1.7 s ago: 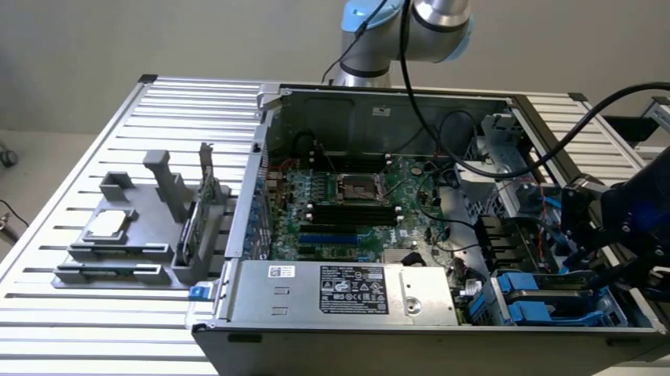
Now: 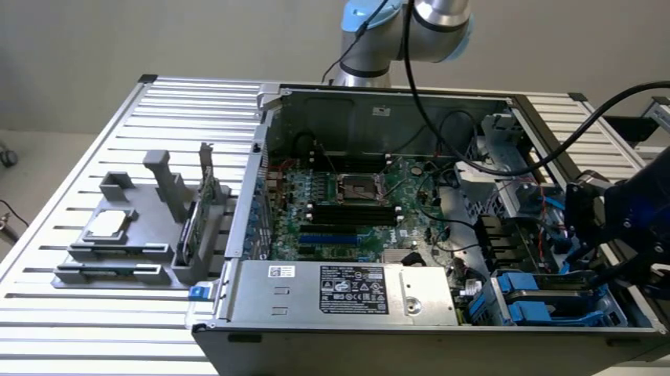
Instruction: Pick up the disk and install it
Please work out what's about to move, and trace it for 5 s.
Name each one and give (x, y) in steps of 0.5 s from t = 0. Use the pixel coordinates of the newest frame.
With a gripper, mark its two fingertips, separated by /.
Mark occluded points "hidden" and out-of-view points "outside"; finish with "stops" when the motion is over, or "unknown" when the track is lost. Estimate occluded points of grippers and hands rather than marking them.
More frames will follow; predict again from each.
gripper: (596, 283)/(573, 263) (596, 282)/(573, 262) (595, 280)/(573, 260) (594, 278)/(572, 258) (593, 277)/(572, 256) (592, 276)/(571, 255) (587, 271)/(574, 258) (586, 271)/(573, 257) (581, 266)/(575, 260) stops

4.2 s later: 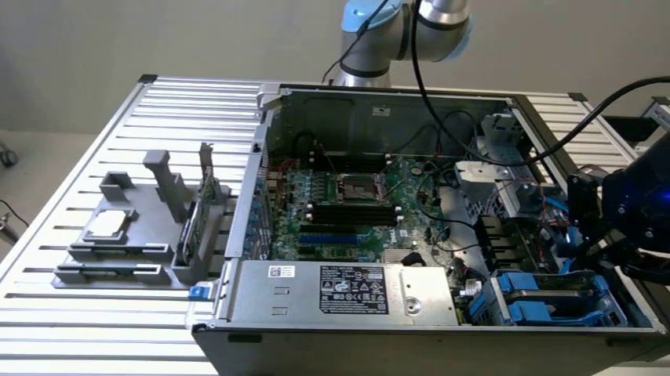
gripper: (581, 266)/(575, 260) (581, 263)/(576, 257) (577, 262)/(572, 256) (573, 261)/(567, 256) (569, 261)/(564, 255) (568, 261)/(563, 255) (567, 261)/(563, 255) (564, 261)/(560, 255) (562, 261)/(558, 254) (563, 262)/(559, 256) (565, 265)/(561, 259)

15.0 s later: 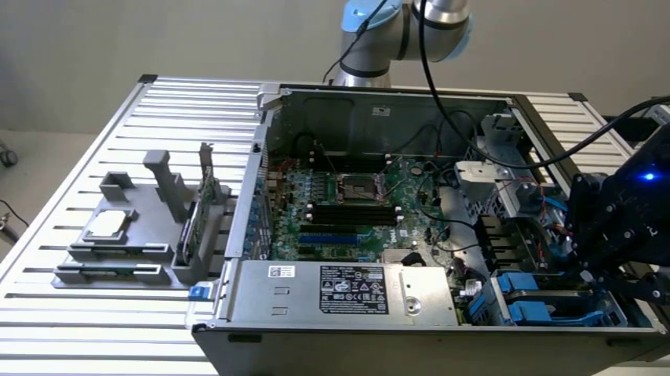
gripper: (567, 282)/(564, 275) (567, 283)/(563, 276) (567, 283)/(563, 277) (566, 284)/(563, 277) (566, 284)/(563, 277) (566, 284)/(563, 278) (566, 285)/(562, 278) (572, 285)/(565, 271) (584, 276)/(576, 262) (589, 271)/(581, 257) (589, 269)/(581, 254)

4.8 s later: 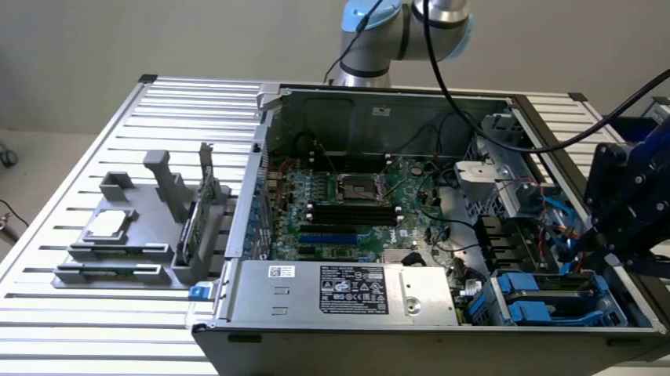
gripper: (589, 270)/(581, 255) (587, 268)/(579, 254) (580, 268)/(572, 253) (572, 263)/(565, 248) (570, 263)/(562, 249) stops

